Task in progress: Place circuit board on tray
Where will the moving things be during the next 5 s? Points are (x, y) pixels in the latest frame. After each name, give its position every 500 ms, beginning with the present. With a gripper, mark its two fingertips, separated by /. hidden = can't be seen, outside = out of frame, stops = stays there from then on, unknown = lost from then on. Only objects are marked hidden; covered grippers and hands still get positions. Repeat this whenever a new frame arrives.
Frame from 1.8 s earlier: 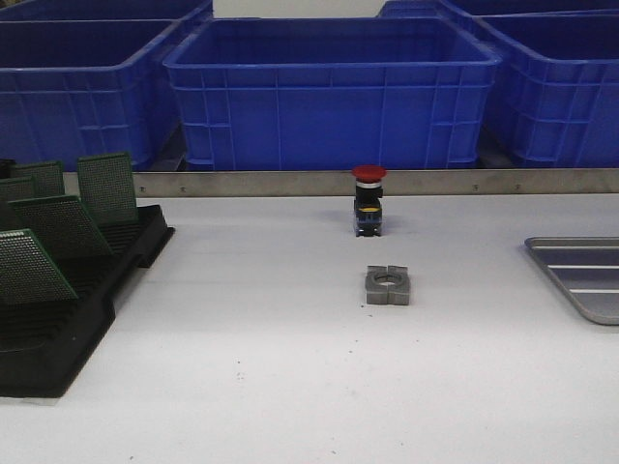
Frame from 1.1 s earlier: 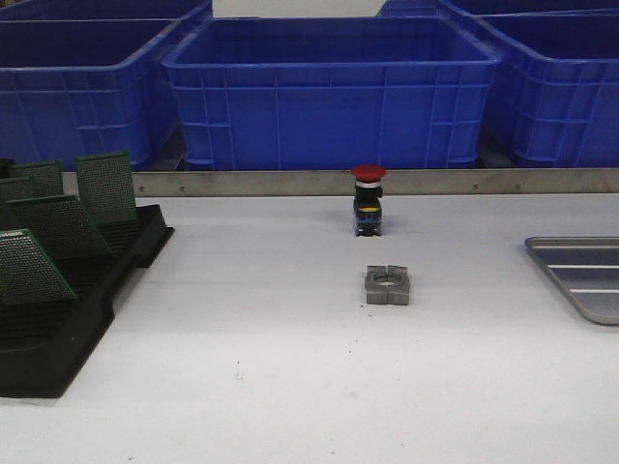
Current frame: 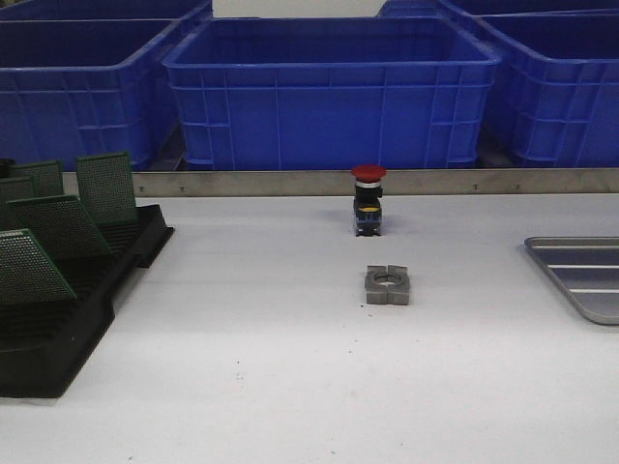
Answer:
green perforated circuit board: (15, 268) (15, 268) (15, 268) (15, 263) (109, 161) (193, 121) (223, 121) (222, 120) (223, 118) (224, 115) (226, 125)
robot's left gripper: outside outside (28, 220)/(11, 265) (34, 248)/(34, 250) (92, 129)/(92, 129) (226, 75)/(226, 75) (238, 76)/(238, 76) (238, 76)/(238, 76) (240, 74)/(239, 74) (242, 69)/(242, 69) (243, 70)/(241, 70)
robot's right gripper: outside outside outside outside outside outside outside outside (559, 106)/(585, 113) (312, 138)/(338, 128) (274, 136)/(275, 136)

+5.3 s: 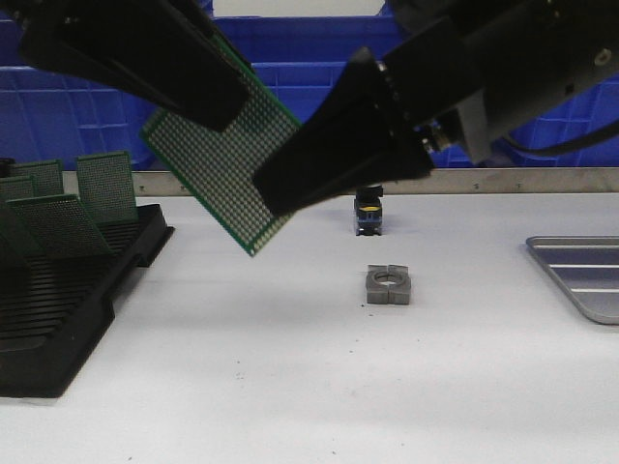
green perforated circuit board: (229, 143) (466, 185) (542, 221) (617, 257) stops
green perforated circuit board: hidden hidden hidden hidden hidden hidden hidden hidden (174, 115) (294, 105) (369, 101)
robot's left gripper: (244, 67)/(242, 72) (231, 63)/(232, 70) (231, 63)/(232, 70) (135, 117)/(112, 153) outside outside outside outside (181, 50)/(181, 50) (346, 40)/(346, 40) (364, 19)/(365, 20)
robot's right gripper: (280, 161)/(281, 161) (483, 196)/(484, 196) outside outside outside outside outside outside (553, 83)/(581, 94) (411, 119)/(428, 113) (405, 124)/(405, 124)

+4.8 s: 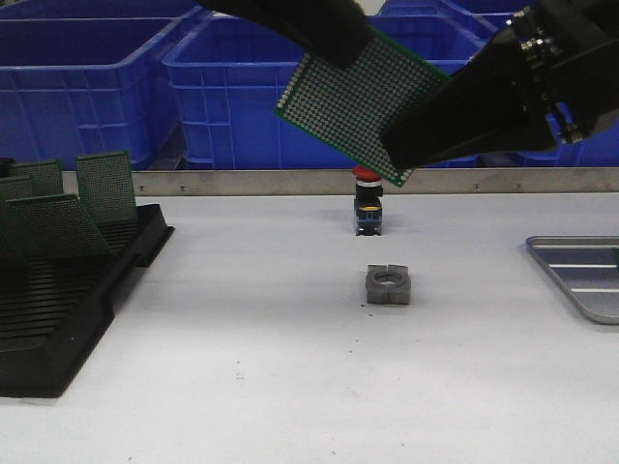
green perforated circuit board: (366, 100) (396, 115) (517, 176) (617, 219) (611, 270) (607, 283) stops
robot's left gripper: (363, 21)/(363, 21) (361, 17)/(371, 23) (359, 12)/(373, 20) (359, 12)/(373, 20) (361, 11)/(371, 17) outside outside outside outside outside outside
robot's right gripper: (405, 126)/(411, 122) (409, 131)/(409, 131) (572, 175)/(573, 176) outside (605, 220)/outside outside outside outside outside stops

